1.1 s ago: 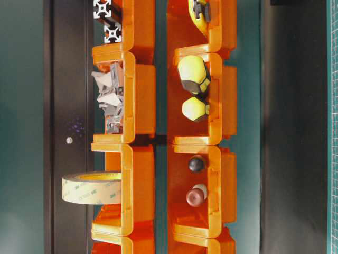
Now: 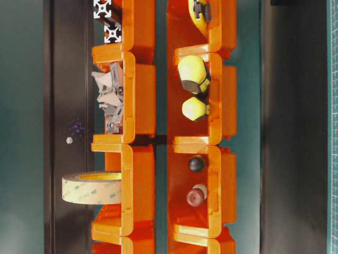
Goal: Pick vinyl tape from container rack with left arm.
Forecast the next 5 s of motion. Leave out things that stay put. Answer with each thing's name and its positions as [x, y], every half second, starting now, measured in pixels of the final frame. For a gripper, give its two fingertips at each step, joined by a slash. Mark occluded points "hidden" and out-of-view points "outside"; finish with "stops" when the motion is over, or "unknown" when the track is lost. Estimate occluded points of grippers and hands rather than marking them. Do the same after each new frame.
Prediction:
red vinyl tape roll: [106, 249] [106, 249] [106, 249] [106, 249] [88, 247] [50, 239] [15, 225] [288, 200] [329, 180] hidden hidden
black robot gripper: outside outside outside outside outside outside outside [288, 206]/[307, 220] [336, 196]/[336, 213] [292, 193]/[302, 230] [245, 196]/[266, 241]

